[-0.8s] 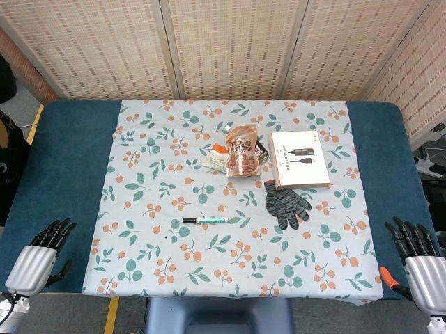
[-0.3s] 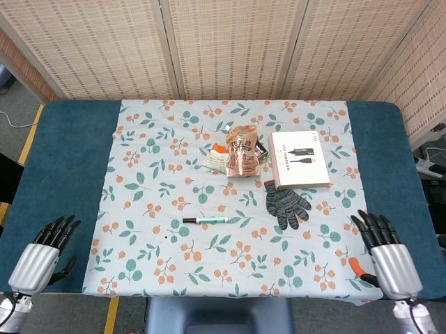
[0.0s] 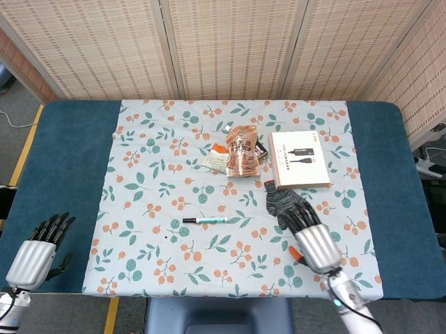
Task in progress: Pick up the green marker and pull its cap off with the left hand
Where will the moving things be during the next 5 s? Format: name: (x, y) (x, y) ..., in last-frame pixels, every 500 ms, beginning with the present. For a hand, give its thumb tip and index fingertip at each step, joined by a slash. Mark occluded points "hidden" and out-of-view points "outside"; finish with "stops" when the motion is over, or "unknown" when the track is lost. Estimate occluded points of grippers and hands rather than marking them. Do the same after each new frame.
green marker: (206, 221) (206, 221) (206, 221) (207, 223) (207, 226) (205, 227) (208, 222) (216, 216) (209, 215) (204, 216) (203, 216)
black marker cap: (190, 221) (190, 221) (190, 221) (191, 223) (191, 229) (189, 229) (191, 224) (198, 216) (192, 215) (187, 216) (186, 215)
left robot hand: (70, 253)/(75, 218) (65, 249)/(68, 212) (61, 246)/(64, 210) (61, 246)/(62, 210) (60, 246)/(61, 210) (60, 246)/(62, 209) (87, 242)/(92, 212) (146, 234)/(151, 216) (176, 225)/(179, 212) (183, 220)/(184, 211) (184, 217)/(185, 212)
right robot hand: (291, 247)/(280, 215) (239, 233)/(231, 210) (215, 225)/(208, 209) (211, 224)/(206, 211) (210, 226)/(206, 214) (209, 228)/(204, 217) (213, 225)/(208, 214) (222, 219)/(218, 207) (216, 218)/(212, 207) (211, 219)/(207, 208) (210, 219)/(206, 208)

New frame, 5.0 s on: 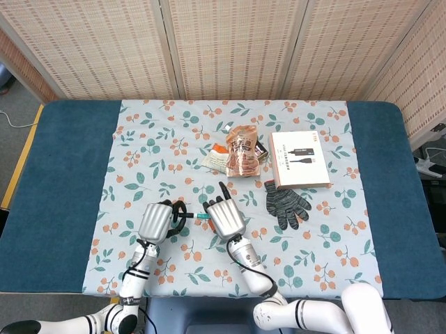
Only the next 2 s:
green marker: (203, 216) (203, 216) (205, 215) (214, 216) (224, 219)
black marker cap: (186, 215) (186, 215) (185, 214) (180, 212) (174, 210)
left robot hand: (184, 217)/(185, 212) (184, 217)/(185, 212) (183, 217)/(184, 211) (178, 214)/(179, 209) (171, 212)/(172, 207)
right robot hand: (210, 219)/(206, 208) (209, 218)/(205, 207) (210, 218)/(206, 206) (217, 219)/(213, 208) (224, 221)/(220, 210)

